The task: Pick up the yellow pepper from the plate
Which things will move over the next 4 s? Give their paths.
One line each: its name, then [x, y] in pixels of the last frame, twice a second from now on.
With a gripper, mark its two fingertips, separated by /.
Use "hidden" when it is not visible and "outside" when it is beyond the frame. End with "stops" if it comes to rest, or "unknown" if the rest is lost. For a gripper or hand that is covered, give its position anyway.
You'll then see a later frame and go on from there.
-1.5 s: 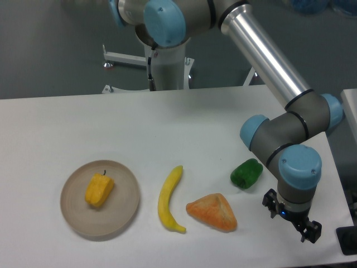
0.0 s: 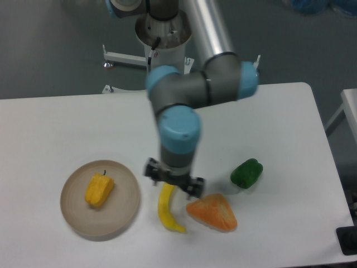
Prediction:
yellow pepper: [99, 190] [99, 190] [99, 190] [99, 190] [99, 190] [103, 191] [106, 191] [156, 185] [208, 177]
gripper: [188, 196]/[158, 184] [138, 187]/[109, 176] [123, 187]/[95, 175] [115, 184]/[88, 172] [114, 188]/[87, 176] [106, 186]/[93, 180] [108, 188]/[98, 183] [158, 184]/[147, 179] [228, 173]/[218, 167]

